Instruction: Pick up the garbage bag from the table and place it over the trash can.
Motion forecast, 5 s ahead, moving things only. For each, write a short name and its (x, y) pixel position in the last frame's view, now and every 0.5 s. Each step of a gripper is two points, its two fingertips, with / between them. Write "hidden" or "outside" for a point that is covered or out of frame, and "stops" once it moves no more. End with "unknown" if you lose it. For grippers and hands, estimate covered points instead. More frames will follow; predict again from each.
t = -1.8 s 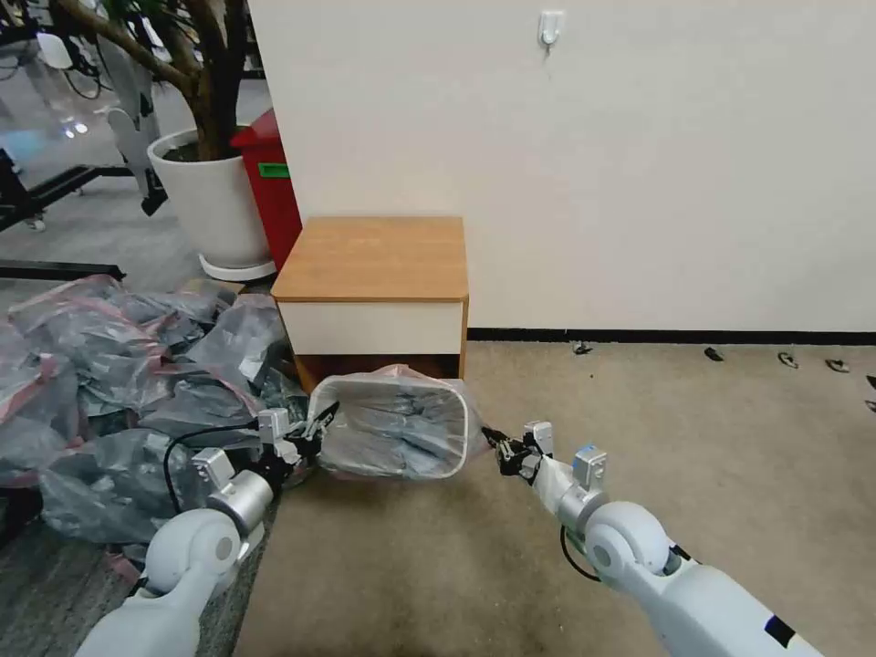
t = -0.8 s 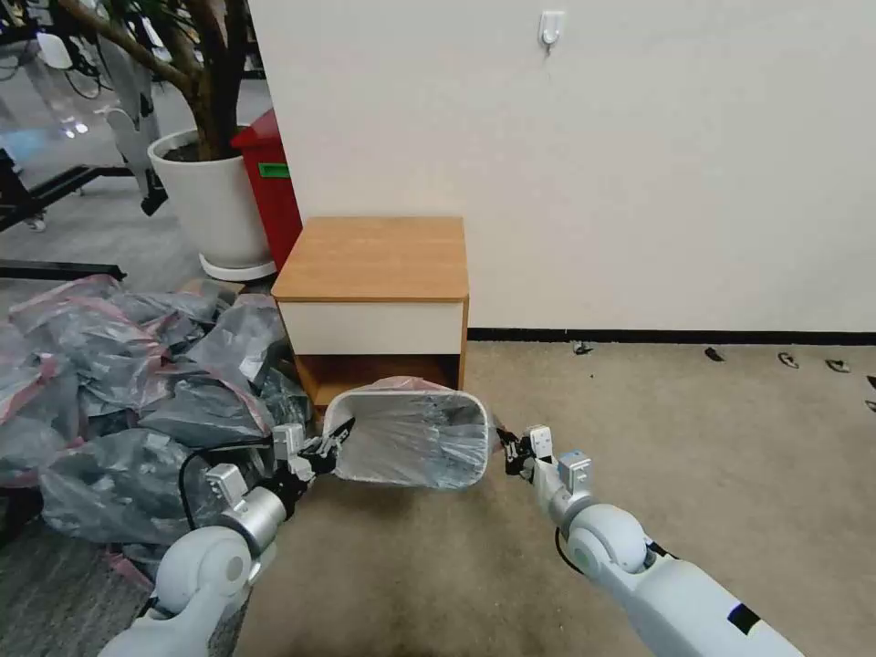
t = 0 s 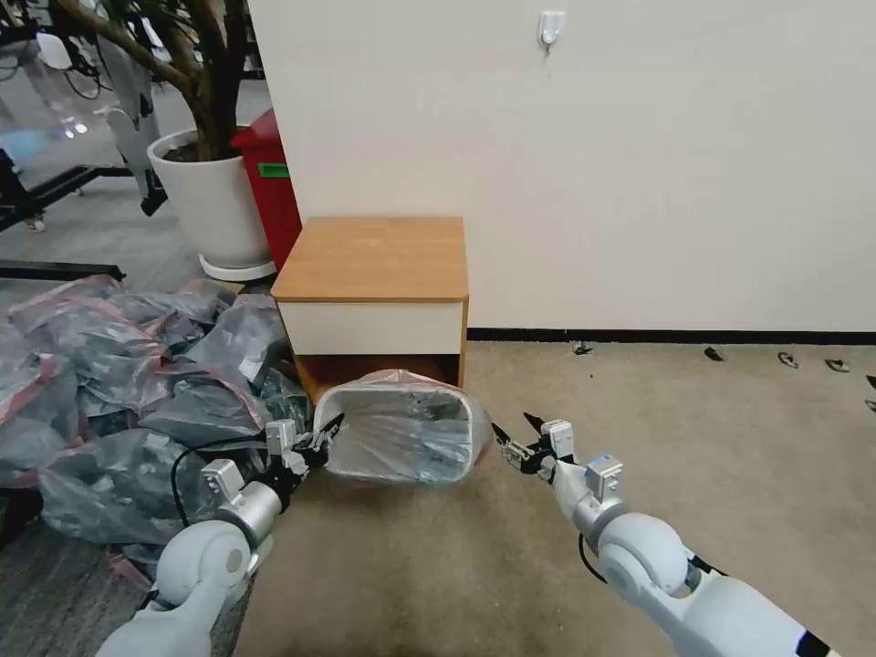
white rectangular trash can: (394, 434) (391, 430) (396, 442) (404, 451) (412, 461) (422, 468) (420, 468) (419, 465) (421, 466) stops
translucent gray garbage bag: (401, 428) (397, 423) (397, 436) (404, 446) (412, 456) (422, 463) (420, 463) (419, 460) (421, 461) stops
robot's left gripper: (342, 416)/(343, 416) (336, 413)/(337, 413) (332, 420)/(333, 420) (336, 428)/(337, 428) (346, 432)/(347, 432) (358, 435)/(359, 436) (356, 436)/(358, 436) (354, 434)/(356, 434) (358, 435)/(359, 435) stops
robot's right gripper: (526, 416)/(495, 426) (563, 418)/(513, 436) (550, 409)/(522, 434) (464, 448)/(464, 448) (445, 463)/(445, 463) (444, 471)/(444, 471) (445, 469)/(445, 469) (435, 466)/(434, 467) (429, 462)/(429, 463) (422, 462)/(422, 462) (433, 457)/(433, 457)

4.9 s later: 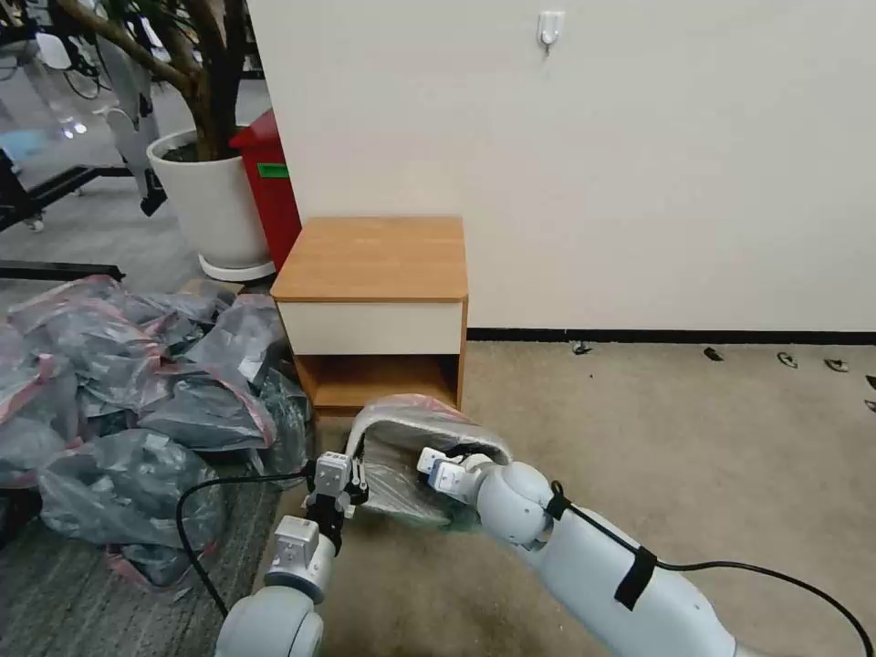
robot's left gripper: (361, 434)/(363, 434) (362, 433)/(364, 434) (364, 434)/(365, 434) (366, 435)/(367, 435) (362, 433)/(363, 433) (359, 433)/(361, 433) (365, 441)/(366, 441) (363, 445)/(365, 445) (363, 446)/(364, 446) (360, 450)/(362, 450) (357, 452)/(359, 452)
robot's right gripper: (433, 457)/(433, 457) (429, 455)/(429, 455) (434, 456)/(434, 457) (440, 456)/(439, 456) (436, 454)/(436, 454) (431, 454)/(431, 454) (416, 453)/(416, 453) (414, 454)/(413, 454) (410, 455)/(410, 455) (398, 466)/(398, 466) (393, 463)/(393, 463)

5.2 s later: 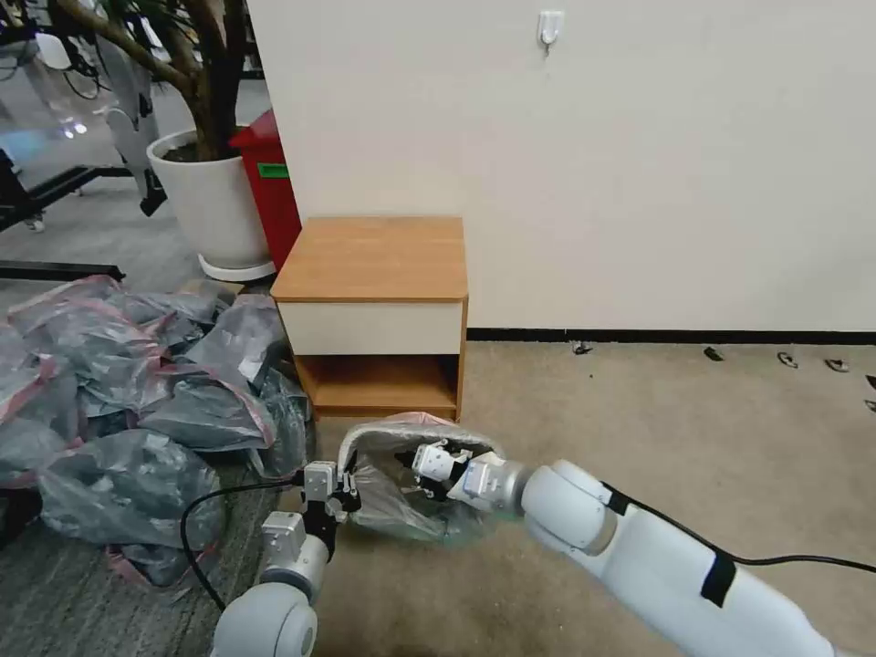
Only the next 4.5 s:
white rectangular trash can: (420, 483) (418, 479) (427, 489) (437, 499) (443, 505) (450, 502) stops
translucent gray garbage bag: (422, 478) (422, 474) (432, 485) (443, 496) (448, 502) (454, 497) stops
robot's left gripper: (354, 452)/(356, 452) (351, 460)/(353, 460) (366, 480)/(367, 480) (374, 488)/(375, 488) (377, 498)/(378, 498) (369, 485)/(392, 478) (323, 432)/(376, 425) (214, 416)/(289, 411) (226, 441)/(297, 435) (227, 441)/(298, 435)
robot's right gripper: (396, 457)/(396, 457) (457, 384)/(457, 384) (602, 330)/(591, 334) (660, 339)/(602, 352) (668, 341)/(589, 359) (667, 347)/(588, 363) (679, 350)/(600, 361) (633, 401)/(566, 412) (617, 415)/(555, 424) (618, 413)/(556, 423)

